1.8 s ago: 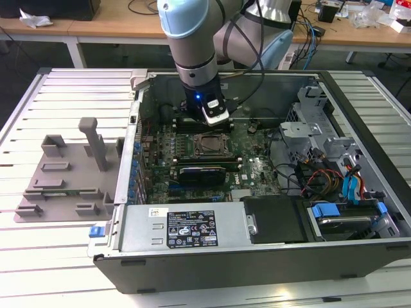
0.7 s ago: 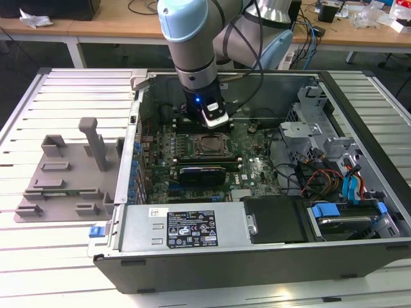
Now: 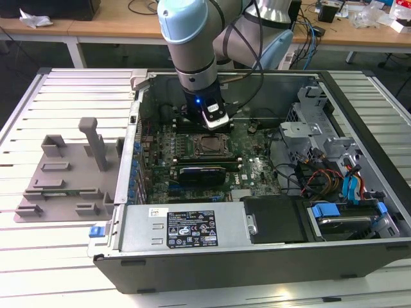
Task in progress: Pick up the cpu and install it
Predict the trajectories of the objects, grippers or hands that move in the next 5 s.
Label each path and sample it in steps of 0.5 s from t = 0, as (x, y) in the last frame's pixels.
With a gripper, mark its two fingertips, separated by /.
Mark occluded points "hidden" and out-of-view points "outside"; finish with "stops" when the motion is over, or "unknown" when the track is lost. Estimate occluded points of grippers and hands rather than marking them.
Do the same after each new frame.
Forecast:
gripper: (213, 133)/(213, 133) (214, 130)/(213, 130) (214, 129)/(214, 129) (212, 135)/(212, 135) (211, 140)/(211, 140) (211, 142)/(210, 142) (209, 142)/(209, 142) (210, 143)/(209, 143) (210, 141)/(210, 141) (211, 134)/(210, 134) (211, 134)/(211, 134)

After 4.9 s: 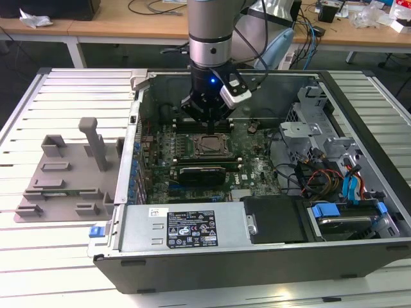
gripper: (211, 133)/(211, 134) (211, 135)/(211, 135) (211, 137)/(210, 137) (214, 138)/(214, 138) (214, 139)/(214, 139) (214, 139)/(214, 139) (214, 139)/(214, 139) (214, 140)/(214, 140) (215, 142)/(215, 142) stops

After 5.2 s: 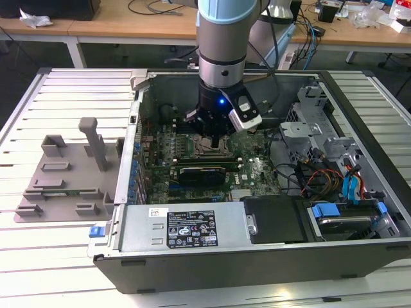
gripper: (215, 147)/(215, 147) (216, 150)/(215, 150) (212, 151)/(212, 151) (211, 151)/(210, 151) (210, 152)/(210, 152) (207, 154)/(207, 154) (205, 156)/(204, 156) (203, 156)/(203, 156) (200, 156)/(199, 157) (198, 157)/(198, 157) (195, 157)/(195, 157)

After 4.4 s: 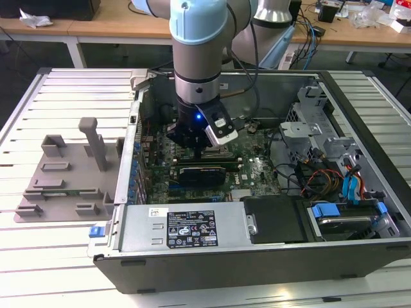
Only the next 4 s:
gripper: (198, 157)/(198, 157) (195, 157)/(195, 157) (195, 156)/(195, 156) (194, 155)/(193, 155) (193, 154)/(193, 154) (192, 154)/(192, 155) (192, 148)/(192, 148) (193, 144)/(193, 144) (204, 144)/(203, 144)

